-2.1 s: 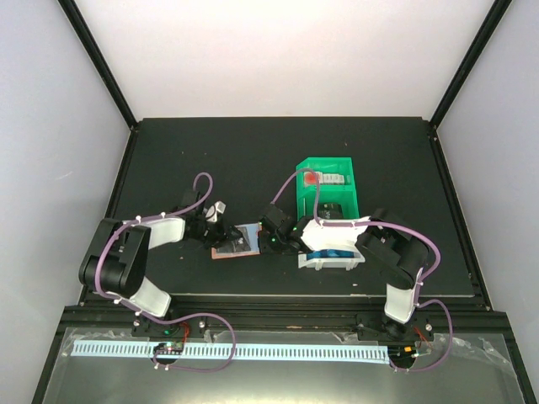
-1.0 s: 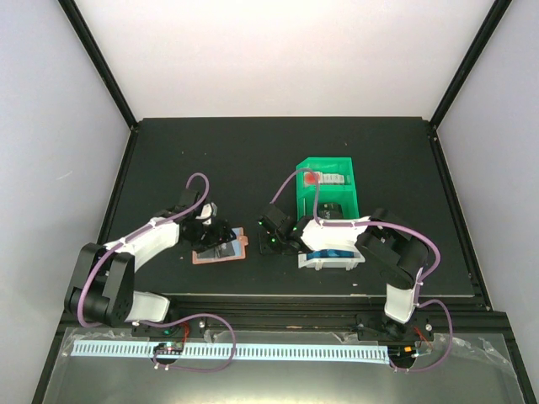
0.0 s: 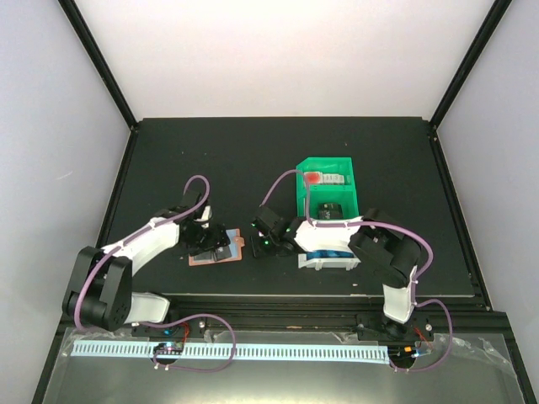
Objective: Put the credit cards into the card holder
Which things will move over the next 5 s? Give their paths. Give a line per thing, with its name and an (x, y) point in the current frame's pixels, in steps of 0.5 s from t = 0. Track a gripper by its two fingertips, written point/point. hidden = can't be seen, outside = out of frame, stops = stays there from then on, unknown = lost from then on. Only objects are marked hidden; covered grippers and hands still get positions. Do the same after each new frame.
pink card holder: (216, 247) (220, 245) (225, 240) (227, 237) (227, 237) (227, 237) (227, 237) (227, 237) (227, 237) (227, 237) (233, 234)
black credit card: (217, 247) (226, 244) (234, 238) (237, 236) (237, 235) (237, 235) (237, 235) (237, 235) (237, 235) (237, 233) (235, 230)
robot's left gripper: (209, 249)/(230, 242) (219, 246)/(236, 240) (229, 237)/(242, 232) (228, 235)/(244, 230) (228, 235)/(233, 233) (228, 239)/(230, 239) (228, 239)/(229, 239) (228, 239)/(229, 239) (228, 239)/(229, 239) (227, 239)/(228, 238) (220, 239)/(229, 237)
robot's right gripper: (252, 250)/(257, 250) (249, 250)/(253, 249) (247, 249)/(251, 248) (254, 247)/(259, 246) (249, 244)/(254, 244) (245, 243)/(250, 243) (240, 241)/(249, 240) (237, 244)/(246, 243) (236, 244)/(244, 243) (238, 241)/(241, 242) (240, 239)/(240, 239)

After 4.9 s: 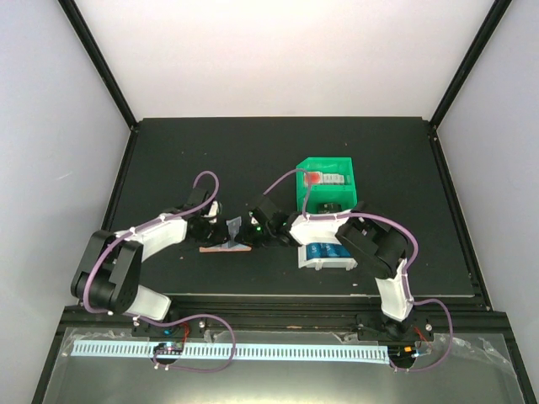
pink card holder: (227, 237) (248, 229) stops
robot's left gripper: (224, 239)/(229, 238) (214, 235)/(229, 231) (209, 232)/(225, 228) (203, 227)/(219, 221) (207, 213)/(232, 208) (225, 196)/(246, 192) (233, 182)/(254, 176) (256, 170)/(274, 165) (284, 187)/(296, 183) (289, 193)/(295, 190) (291, 195)/(297, 192)
robot's right gripper: (237, 239)/(237, 239) (250, 232)/(255, 232) (229, 224)/(242, 224) (225, 232)/(237, 232) (261, 190)/(275, 190) (314, 180)/(335, 183) (309, 185)/(329, 190) (306, 163)/(325, 168) (313, 175)/(329, 180) (309, 176)/(322, 179) (309, 176)/(323, 179)

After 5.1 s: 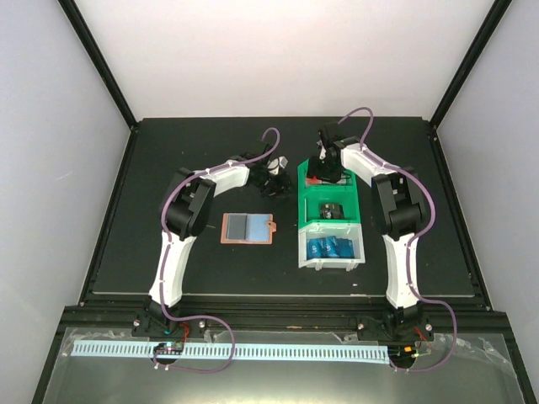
robot's right gripper: (307, 176)/(321, 179) (306, 174)/(317, 178) (299, 173)/(309, 177) (311, 176)/(326, 180) (308, 180)/(319, 183) (306, 175)/(312, 178) (303, 175)/(310, 177) (305, 179)/(310, 181) (301, 180)/(309, 183) (299, 180)/(306, 181) (299, 179)/(305, 181)

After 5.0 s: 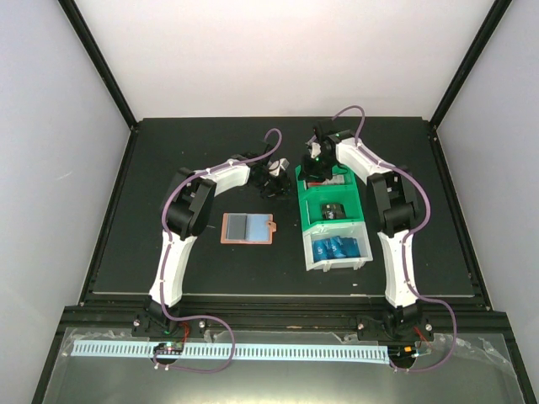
red and white credit card: (316, 180) (316, 180) (315, 176) (305, 180) (284, 196) (258, 212) (254, 223) (252, 226) (251, 225) (249, 225) (246, 224)
robot's left gripper: (290, 198)/(297, 196) (290, 198)/(297, 196) (290, 198)/(296, 196) (284, 193)/(294, 191) (238, 195)/(261, 191) (217, 228)/(233, 222) (213, 235)/(230, 230) (216, 232)/(226, 229) stops
robot's right gripper: (299, 179)/(305, 181) (300, 178)/(305, 180) (305, 175)/(306, 175) (310, 162)/(310, 162) (284, 196)/(284, 196) (258, 211)/(258, 211) (253, 221)/(253, 221) (253, 225)/(253, 225) (252, 224)/(252, 224) stops

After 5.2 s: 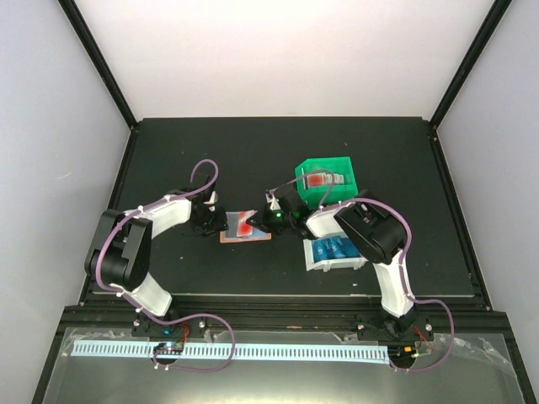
pink card holder: (246, 226) (246, 226) (248, 225) (256, 222) (264, 220) (269, 220) stops
black credit card: (234, 225) (235, 225) (237, 225) (244, 224) (252, 223) (258, 222) (258, 223) (258, 223) hidden hidden hidden
red and white credit card: (245, 224) (244, 224) (244, 224) (253, 222) (263, 221) (268, 221) (265, 222) (260, 224) (257, 225) stops
robot's left gripper: (217, 231)/(227, 228) (217, 232)/(228, 228) (217, 232)/(230, 227) (218, 231)/(230, 227) (219, 231)/(230, 228) (223, 231)/(234, 226) (233, 230)/(243, 225) (238, 226)/(247, 223) (240, 225)/(248, 223) (237, 226)/(249, 222) (232, 233)/(248, 227)
robot's right gripper: (247, 222)/(248, 223) (243, 223)/(245, 224) (243, 220)/(250, 223) (246, 217)/(257, 219) (251, 215)/(269, 217) (258, 209)/(281, 212) (254, 214)/(275, 214) (245, 218)/(264, 219) (242, 217)/(259, 219) (255, 207)/(275, 208) (283, 225)/(306, 227)

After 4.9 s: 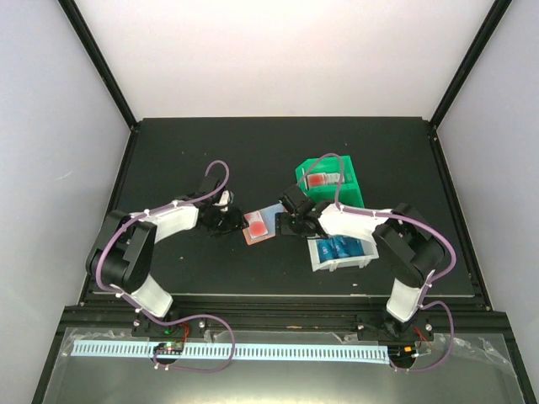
pink card holder: (267, 223) (268, 223) (268, 223) (266, 224) (255, 227) (251, 229) (251, 229) (251, 229) (251, 229) (251, 230) (246, 234)
robot's left gripper: (233, 230)/(248, 225) (234, 236)/(250, 230) (234, 236)/(250, 229) (232, 237)/(248, 230) (219, 244)/(237, 237) (207, 239)/(225, 232) (200, 241)/(219, 234) (205, 239)/(224, 233) (211, 239)/(230, 233) (226, 245)/(242, 236) (233, 244)/(245, 236)
robot's right gripper: (277, 227)/(298, 228) (281, 216)/(305, 214) (288, 210)/(304, 208) (290, 206)/(291, 206) (263, 205)/(263, 205) (237, 223)/(238, 223) (220, 222)/(231, 225) (238, 208)/(252, 210) (249, 222)/(264, 221) (252, 226)/(267, 223) (246, 232)/(257, 232)

